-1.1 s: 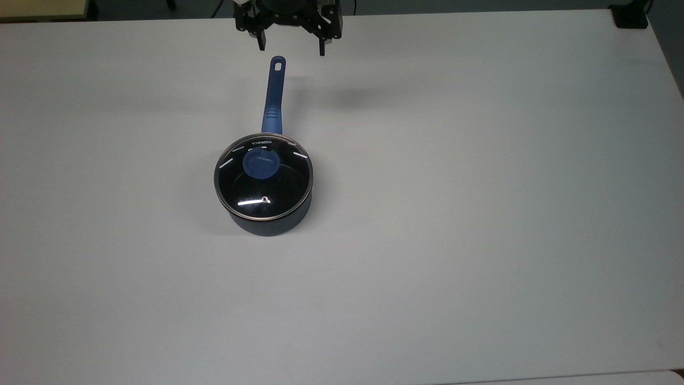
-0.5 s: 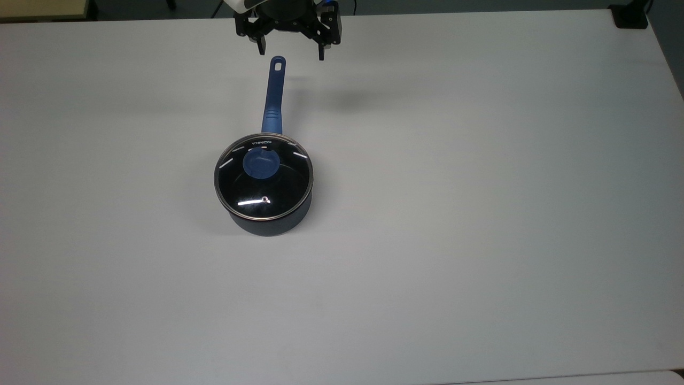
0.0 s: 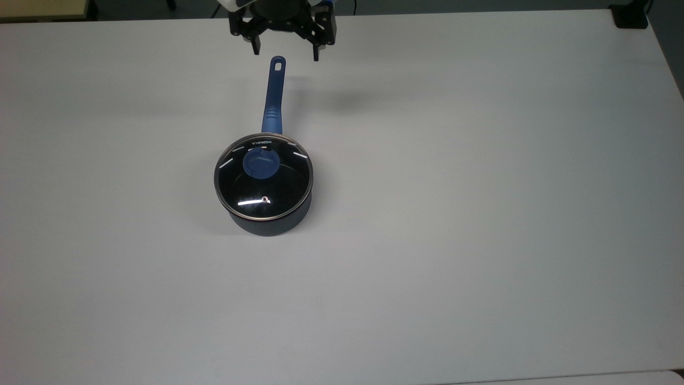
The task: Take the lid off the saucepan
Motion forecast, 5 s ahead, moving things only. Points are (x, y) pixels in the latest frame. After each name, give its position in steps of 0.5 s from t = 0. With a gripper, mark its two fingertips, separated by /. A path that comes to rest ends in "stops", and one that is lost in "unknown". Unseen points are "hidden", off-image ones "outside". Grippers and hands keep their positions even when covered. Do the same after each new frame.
glass lid with blue knob: (263, 175) (263, 175) (263, 175) (263, 175) (263, 175) (263, 176) (263, 176) (263, 174) (253, 161) (173, 140) (142, 127)
black robot gripper: (256, 53)/(316, 60) (229, 93)/(287, 104) (215, 131)/(270, 147) (221, 151)/(275, 167) (236, 159)/(287, 175) (240, 163)/(283, 176) (241, 163)/(280, 176) (241, 161)/(279, 175) (230, 150)/(268, 163) (148, 132)/(186, 143) (115, 120)/(152, 130)

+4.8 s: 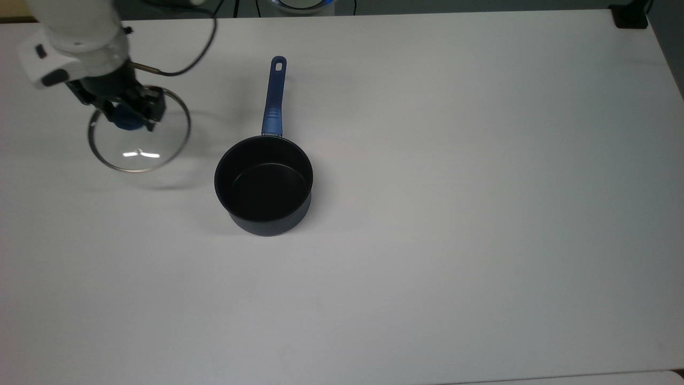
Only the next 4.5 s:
glass lid with blue knob: (139, 127) (145, 127) (149, 132) stops
black robot gripper: (111, 119)/(150, 130) (119, 121)/(156, 129) (125, 126)/(161, 133) (128, 128)/(164, 134) (127, 126)/(162, 133) (125, 125)/(160, 131) (122, 123)/(167, 130) (115, 114)/(165, 122) (159, 86)/(214, 94) (239, 64)/(299, 72)

